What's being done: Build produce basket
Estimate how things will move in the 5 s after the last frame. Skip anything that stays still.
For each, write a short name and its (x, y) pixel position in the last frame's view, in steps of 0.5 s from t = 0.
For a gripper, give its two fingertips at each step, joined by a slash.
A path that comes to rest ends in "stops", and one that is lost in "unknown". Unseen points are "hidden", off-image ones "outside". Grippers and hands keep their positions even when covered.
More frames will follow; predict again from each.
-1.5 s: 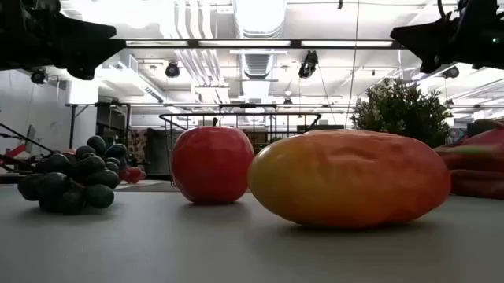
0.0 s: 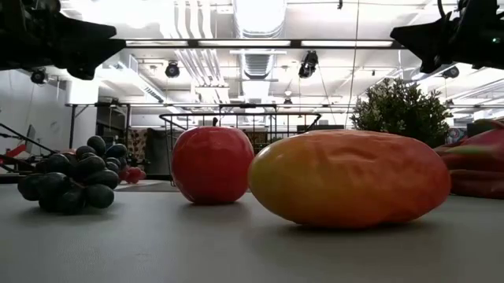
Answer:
robot's left gripper: (128, 53)/(120, 45) (128, 53)/(120, 45) (119, 12)/outside outside outside outside outside (252, 15)/outside (230, 39)/(238, 9) (227, 101)/(228, 83) (223, 133)/(225, 129)
robot's right gripper: (387, 43)/(387, 44) (387, 43)/(387, 44) (385, 55)/(385, 57) stops

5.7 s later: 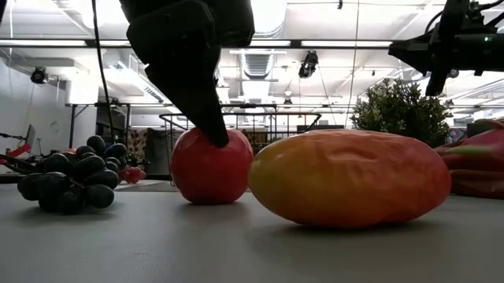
red apple: (213, 165) (245, 113) (248, 110) (226, 144) (227, 154) (227, 164) stops
robot's left gripper: (219, 141)/(220, 141) (264, 60)/(274, 45) (235, 110)/(250, 107) (220, 138)/(235, 138) (223, 150)/(237, 152) (224, 153)/(238, 156) (222, 153)/(239, 157) (230, 129)/(246, 127) (255, 40)/(262, 34) outside outside
robot's right gripper: (385, 57)/(385, 58) (385, 57)/(385, 59) (384, 59)/(384, 60) (384, 59)/(385, 60) (384, 59)/(384, 60) (384, 58)/(385, 59) (384, 58)/(385, 59) (385, 57)/(385, 58) (384, 51)/(384, 56) (381, 9)/(377, 17) (351, 22)/(347, 26)

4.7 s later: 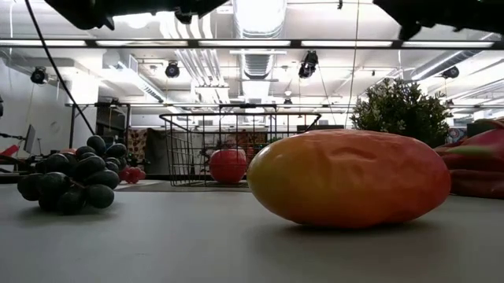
green round fruit: hidden hidden hidden hidden hidden hidden hidden (281, 35) (263, 75) (264, 114) hidden
robot's left gripper: outside outside outside outside outside outside outside (188, 12)/(184, 1) (184, 28)/(179, 13) stops
robot's right gripper: (366, 6)/(361, 13) (351, 32)/(347, 35) (362, 55)/(361, 56) (382, 85)/(380, 85) (396, 123)/(373, 122) (410, 169)/(376, 162) (396, 142)/(375, 143) (284, 31)/(285, 41) (261, 69)/(270, 75) (268, 115)/(276, 118) (273, 148)/(280, 146)

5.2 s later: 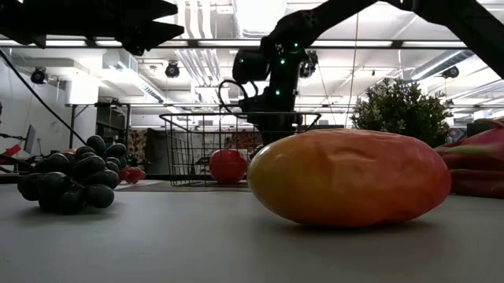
robot's left gripper: (184, 30)/(178, 13) (184, 30)/(178, 13) (184, 35)/(178, 12) (187, 59)/(180, 26) (167, 86)/(167, 36) (1, 116)/(7, 112) outside outside outside outside outside
robot's right gripper: (272, 156)/(280, 152) (270, 153)/(280, 148) (265, 104)/(273, 104) (272, 72)/(274, 76) (275, 39)/(273, 42) (279, 50)/(276, 53) stops

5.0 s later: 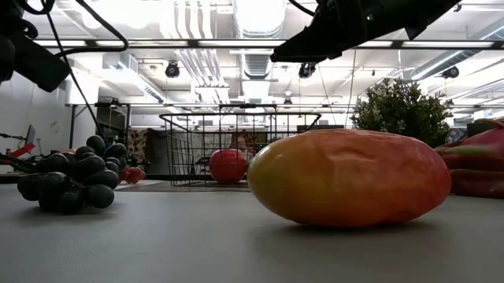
orange-red tomato: hidden hidden hidden hidden hidden hidden hidden hidden hidden (139, 28) (181, 68)
robot's left gripper: outside outside outside outside outside outside outside outside outside (69, 52)/(78, 15) (194, 73)/(202, 59)
robot's right gripper: (277, 51)/(274, 56) (277, 51)/(274, 56) (277, 51)/(274, 57) (277, 51)/(274, 57) (277, 51)/(274, 57) (277, 52)/(274, 57) (278, 54)/(275, 59) (278, 56)/(275, 60) (278, 55)/(275, 60) (281, 59)/(277, 62) (305, 49)/(298, 56)

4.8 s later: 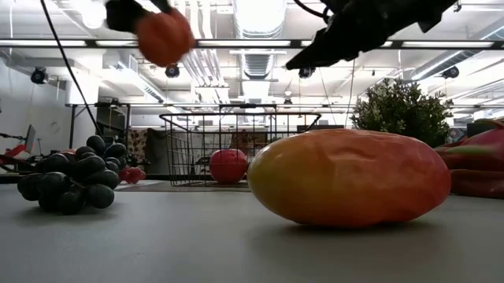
orange-red tomato: (164, 37) (207, 114) (209, 147) (209, 152) (210, 152) (212, 152) (213, 155) (209, 168) stops
robot's left gripper: (162, 48)/(171, 23) (215, 112)/(222, 108) (204, 143)/(209, 143) (205, 144)/(210, 144) (206, 144)/(211, 144) (207, 143)/(213, 144) (208, 144)/(214, 142) (209, 133)/(214, 129) (254, 19)/outside (230, 1)/outside (229, 1)/outside
robot's right gripper: (296, 59)/(291, 64) (307, 46)/(300, 54) (307, 48)/(300, 56) (307, 49)/(300, 57) (309, 53)/(302, 61) (309, 54)/(302, 62) (309, 53)/(302, 61) (308, 52)/(301, 61) (305, 27)/(298, 37) (317, 30)/(306, 42) (344, 13)/(324, 39)

